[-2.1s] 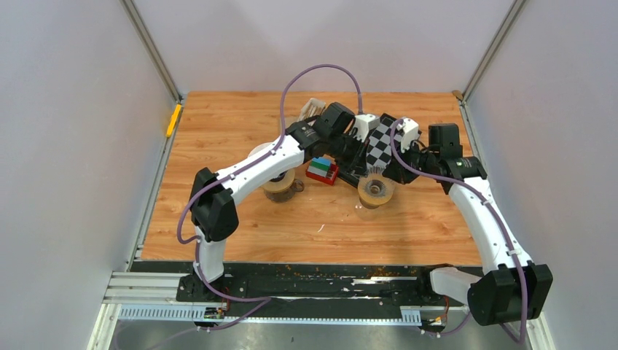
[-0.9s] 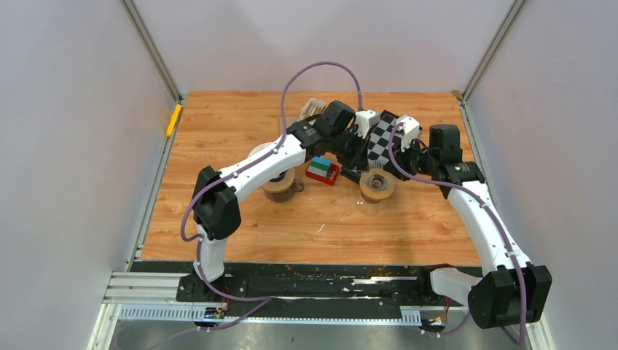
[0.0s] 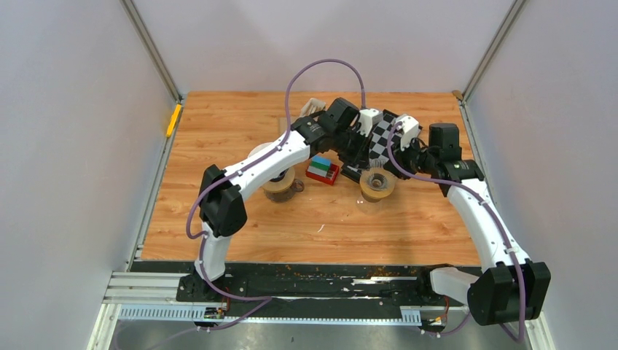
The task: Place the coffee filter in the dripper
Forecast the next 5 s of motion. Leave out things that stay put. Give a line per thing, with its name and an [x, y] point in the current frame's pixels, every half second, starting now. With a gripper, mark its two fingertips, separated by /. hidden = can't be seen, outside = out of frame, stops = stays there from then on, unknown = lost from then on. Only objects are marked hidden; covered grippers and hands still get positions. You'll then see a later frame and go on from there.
robot's left gripper: [369, 170]/[370, 170] [367, 169]/[372, 172] [352, 156]/[363, 161] [324, 121]/[336, 126] [313, 113]/[326, 117] [313, 114]/[326, 119] [311, 114]/[324, 120] [309, 113]/[318, 117] [309, 122]/[314, 125] [311, 123]/[313, 124] [313, 123]/[313, 123]
robot's right gripper: [383, 168]/[385, 166] [383, 176]/[388, 172] [385, 172]/[398, 163] [385, 164]/[401, 152] [379, 167]/[392, 155] [381, 168]/[384, 165] [378, 169]/[387, 163] [378, 164]/[390, 153] [379, 164]/[391, 153] [379, 166]/[390, 156] [379, 168]/[390, 158]

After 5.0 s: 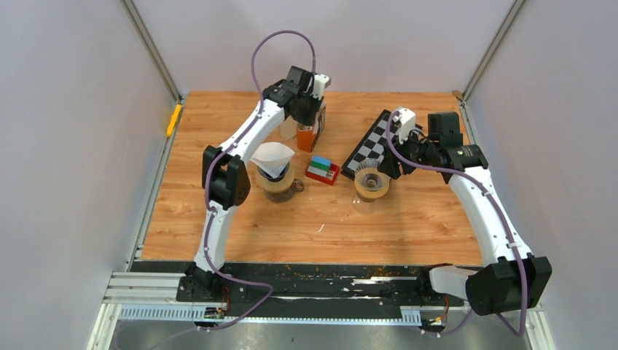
white paper coffee filter: [315, 116] [315, 114] [315, 112] [314, 110] [312, 99] [316, 94] [330, 119] [338, 159] [336, 167] stops
robot's left gripper: [313, 123]/[313, 123] [310, 109]/[311, 110] [308, 111]/[315, 115] [310, 113]/[310, 113] [305, 102]/[305, 102] [301, 85]/[301, 85] [318, 131]/[318, 131] [325, 159]/[325, 159] [322, 152]/[323, 161] [299, 153]/[300, 171] [310, 157]/[310, 173]
robot's right gripper: [379, 168]/[390, 158] [379, 168]/[390, 158] [379, 169]/[390, 159] [379, 170]/[390, 161] [379, 165]/[391, 155] [375, 146]/[393, 130] [358, 141]/[371, 114] [347, 154]/[348, 139] [345, 157]/[345, 156] [349, 163]/[349, 162] [349, 161]/[348, 160]

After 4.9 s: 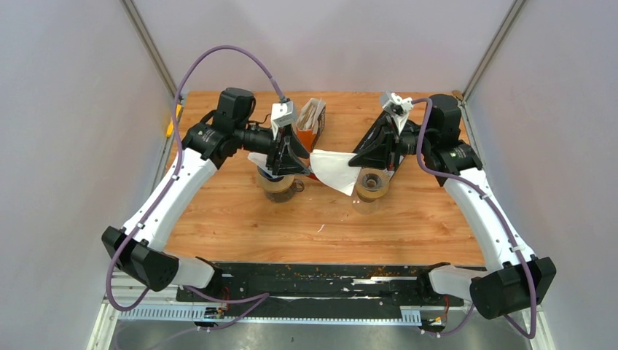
white paper coffee filter: [335, 170] [337, 163] [338, 157] [322, 126] [306, 95] [310, 102] [315, 110] stops
robot's left gripper: [310, 157]/[310, 172] [322, 161]/[321, 177] [329, 156]/[329, 156] [299, 101]/[299, 101] [302, 95]/[302, 95] [308, 109]/[308, 109] [314, 114]/[314, 114] [316, 101]/[316, 101] [316, 102]/[316, 102] [313, 112]/[313, 112] [315, 111]/[315, 111]
robot's right gripper: [349, 161]/[349, 160] [347, 159]/[347, 158] [347, 157]/[347, 149] [352, 145]/[362, 130] [357, 146]/[368, 131] stops

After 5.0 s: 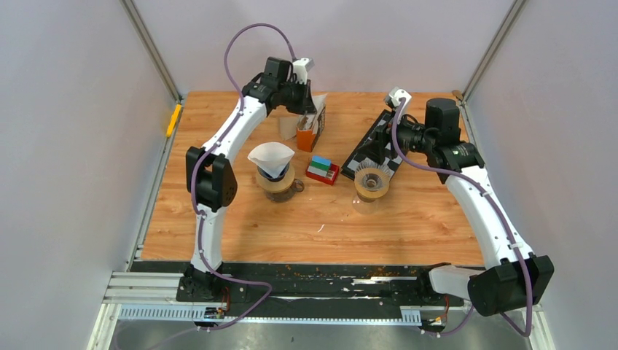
white paper coffee filter: [316, 107] [313, 104] [310, 101] [308, 103] [309, 109] [307, 109] [304, 107] stops
robot's left gripper: [315, 111]/[315, 111] [315, 117]/[315, 117] [310, 107]/[310, 107] [308, 104]/[308, 104] [309, 112]/[309, 112] [308, 106]/[313, 106] [299, 104]/[307, 105] [295, 102]/[303, 103] [291, 96]/[298, 98] [290, 90]/[296, 92] [294, 92]/[294, 92]

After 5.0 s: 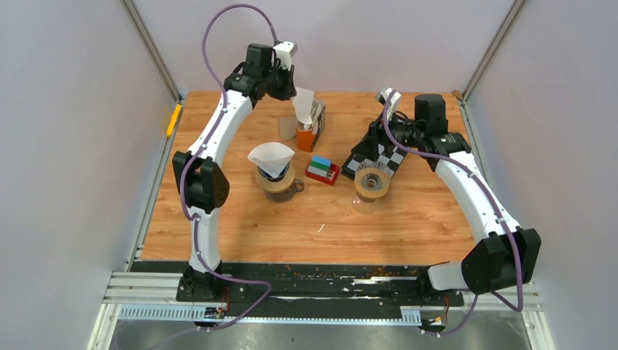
white paper coffee filter: [303, 104] [302, 101] [268, 144] [265, 152] stops
white paper coffee filter: [312, 116] [312, 116] [312, 116] [312, 116] [312, 116] [312, 116] [312, 116] [314, 112] [317, 108] [322, 146] [325, 166]
robot's left gripper: [294, 92]/[294, 92] [298, 86]/[298, 86] [297, 78]/[297, 78] [288, 84]/[297, 90] [314, 102]/[325, 110] [313, 103]/[318, 105] [319, 105]/[319, 105] [322, 98]/[322, 98] [316, 82]/[316, 82] [317, 135]/[317, 135] [324, 149]/[324, 149]
robot's right gripper: [353, 149]/[363, 138] [349, 126]/[360, 111] [326, 112]/[336, 94] [333, 130]/[344, 112] [343, 140]/[356, 122] [347, 145]/[360, 127] [348, 148]/[362, 130] [351, 146]/[365, 128] [356, 134]/[371, 111] [344, 156]/[350, 123] [332, 164]/[332, 162]

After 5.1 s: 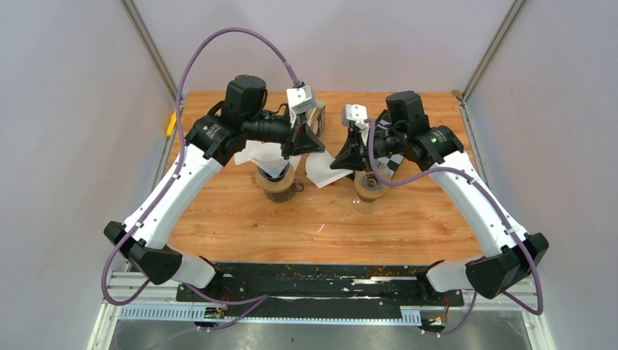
white paper coffee filter: [325, 168] [340, 166] [340, 163] [340, 161] [339, 161] [338, 159] [337, 158] [334, 155] [327, 141] [316, 125] [312, 124]
robot's left gripper: [324, 149]/[324, 149] [302, 134]/[307, 150] [315, 156]/[317, 173] [318, 160]/[319, 175] [318, 160]/[320, 175] [320, 159]/[321, 175] [334, 156]/[334, 164] [336, 163]/[336, 163] [323, 146]/[323, 146] [322, 133]/[322, 133] [322, 132]/[322, 132]
robot's right gripper: [331, 166]/[331, 164] [347, 165]/[347, 164] [348, 162]/[348, 161] [348, 158]/[348, 157] [347, 157]/[347, 156] [347, 155]/[347, 154] [345, 155]/[345, 154] [344, 154]/[344, 152] [329, 139]/[345, 111] [314, 144]/[331, 119] [313, 144]/[331, 120]

